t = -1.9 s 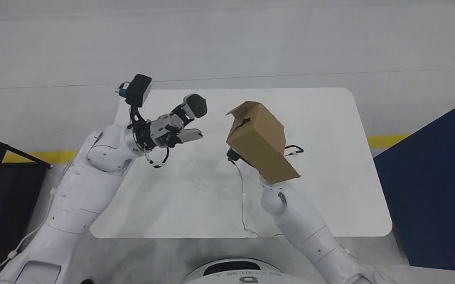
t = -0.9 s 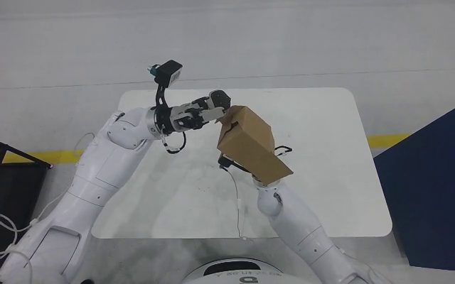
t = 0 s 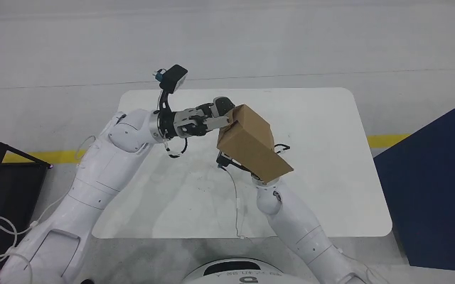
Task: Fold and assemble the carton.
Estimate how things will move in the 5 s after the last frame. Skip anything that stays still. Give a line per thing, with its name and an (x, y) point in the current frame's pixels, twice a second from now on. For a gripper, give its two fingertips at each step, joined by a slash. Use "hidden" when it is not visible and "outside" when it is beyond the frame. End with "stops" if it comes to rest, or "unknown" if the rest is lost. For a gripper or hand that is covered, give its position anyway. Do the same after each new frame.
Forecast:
robot's left gripper: (233, 106)/(223, 130) (233, 110)/(227, 127) (234, 111)/(229, 129) (223, 104)/(217, 123) (223, 112)/(218, 131) (220, 109)/(214, 139) (222, 108)/(215, 143) (206, 97)/(192, 133) (222, 107)/(217, 127) (221, 103)/(209, 136) (223, 105)/(215, 130)

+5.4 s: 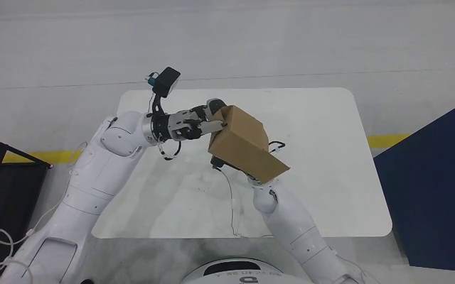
brown cardboard carton: (241, 141) (241, 142) (240, 142) (241, 142) (242, 143) (241, 142) (241, 142) (242, 143) (241, 143) (246, 142) (250, 140)
robot's left gripper: (227, 108)/(219, 134) (228, 115)/(225, 135) (219, 110)/(216, 144) (204, 105)/(198, 134) (214, 109)/(209, 137) (222, 112)/(218, 139) (226, 114)/(223, 135) (218, 109)/(211, 148) (204, 97)/(203, 118) (224, 107)/(221, 137) (210, 99)/(208, 127)

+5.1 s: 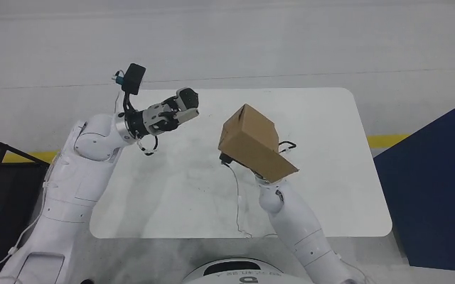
brown cardboard carton: (251, 140) (264, 135) (254, 121) (249, 129) (245, 138) (244, 139) (244, 139) (244, 139) (244, 139) (234, 141) (233, 141)
robot's left gripper: (197, 95)/(196, 122) (166, 99)/(167, 132) stops
robot's right gripper: (256, 119)/(256, 119) (272, 114)/(272, 114) (254, 105)/(253, 105) (258, 135)/(258, 136) (275, 118)/(244, 127) (287, 87)/(245, 124) (296, 85)/(250, 121) (264, 107)/(260, 129) (245, 122)/(263, 136) (216, 141)/(235, 152) (248, 113)/(265, 123)

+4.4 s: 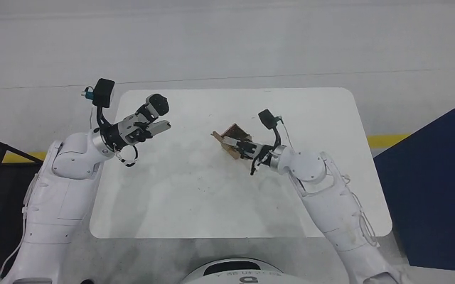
brown cardboard carton: (234, 141) (233, 141) (232, 143) (230, 147) (230, 152) (229, 152) (228, 144) (234, 140) (268, 147) (264, 150) (261, 154)
robot's left gripper: (166, 99)/(167, 132) (166, 99)/(167, 132) (166, 99)/(167, 132) (166, 99)/(167, 132) (166, 99)/(167, 132) (166, 99)/(167, 132) (166, 99)/(167, 132) (166, 99)/(167, 132) (166, 99)/(167, 132) (175, 115)/(181, 152) (201, 138)/(213, 177)
robot's right gripper: (223, 138)/(242, 149) (242, 114)/(255, 125) (238, 138)/(253, 141) (230, 150)/(244, 155) (236, 139)/(247, 145) (235, 143)/(252, 147) (232, 147)/(245, 149) (245, 144)/(245, 144) (280, 157)/(281, 157) (268, 141)/(291, 150) (277, 134)/(284, 139)

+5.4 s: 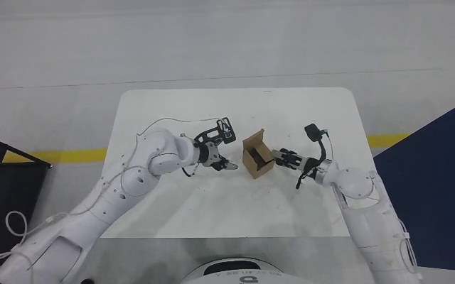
robot's left gripper: (223, 138)/(237, 174) (234, 126)/(249, 160) (231, 132)/(248, 162) (238, 137)/(256, 163) (252, 144)/(261, 157) (245, 130)/(264, 155) (230, 131)/(255, 149) (209, 158)/(236, 171) (226, 151)/(252, 159) (244, 149)/(256, 153) (250, 141)/(258, 148)
robot's right gripper: (270, 151)/(277, 155) (271, 165)/(277, 168) (273, 158)/(279, 161) (274, 156)/(281, 160) (271, 160)/(277, 162) (275, 153)/(282, 156) (273, 148)/(279, 151) (266, 145)/(272, 147) (269, 144)/(274, 146) (271, 144)/(276, 146) (280, 136)/(286, 140)

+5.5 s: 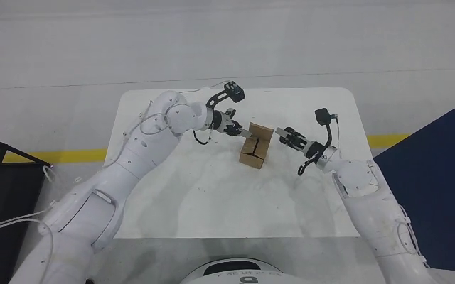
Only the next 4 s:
brown cardboard carton: (255, 147) (252, 153) (251, 157) (251, 156) stops
robot's left gripper: (232, 115)/(252, 139) (204, 122)/(225, 146) (210, 137)/(228, 165) (225, 139)/(240, 170) (229, 137)/(245, 166) (228, 135)/(244, 164) (218, 134)/(236, 160) (219, 130)/(236, 157) (224, 129)/(240, 156)
robot's right gripper: (275, 129)/(282, 133) (258, 143)/(270, 143) (256, 153)/(270, 151) (253, 152)/(268, 150) (256, 145)/(272, 144) (253, 143)/(267, 143) (253, 143)/(266, 144) (253, 139)/(266, 141) (254, 138)/(266, 140)

